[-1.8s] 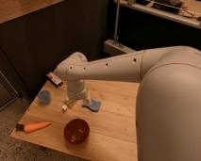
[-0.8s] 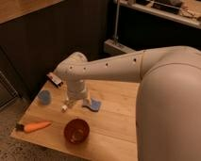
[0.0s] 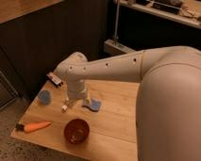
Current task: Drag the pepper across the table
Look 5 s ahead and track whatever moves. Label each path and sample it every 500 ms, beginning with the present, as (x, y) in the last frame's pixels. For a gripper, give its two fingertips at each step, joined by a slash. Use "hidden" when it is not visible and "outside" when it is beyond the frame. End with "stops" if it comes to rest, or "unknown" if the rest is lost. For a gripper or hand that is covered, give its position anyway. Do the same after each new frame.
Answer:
robot's right gripper: (70, 106)/(90, 104) (70, 106)/(90, 104) (69, 106)/(89, 103) (68, 108)/(83, 103) (65, 110)/(79, 105) (59, 116)/(72, 108) (51, 118)/(70, 105) (49, 117)/(66, 103) (46, 113)/(63, 98) (43, 119)/(58, 101) (41, 121)/(54, 103)

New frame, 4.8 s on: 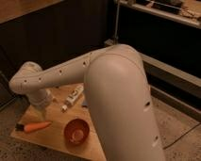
robot's right gripper: (42, 121)/(55, 103) (40, 122)/(53, 104) (40, 122)/(53, 104) (42, 122)/(54, 104) (40, 125)/(52, 106) (38, 129)/(48, 110) (35, 132)/(43, 113) (33, 134)/(40, 115) (31, 135)/(38, 116) (29, 134)/(35, 119) (29, 133)/(33, 121)

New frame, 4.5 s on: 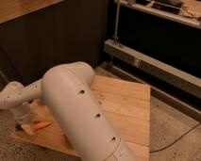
orange toy carrot: (33, 127) (32, 128) (31, 128) (30, 129) (29, 130) (28, 132) (25, 137) (20, 146) hidden hidden hidden
robot's right gripper: (29, 134)/(35, 119) (29, 133)/(33, 121) (28, 134)/(32, 122) (27, 134)/(31, 123) (25, 135)/(29, 124) (25, 135)/(27, 128) (23, 138)/(25, 131) (18, 145)/(20, 138) (13, 154)/(16, 141) (14, 154)/(16, 141) (15, 151)/(17, 138)

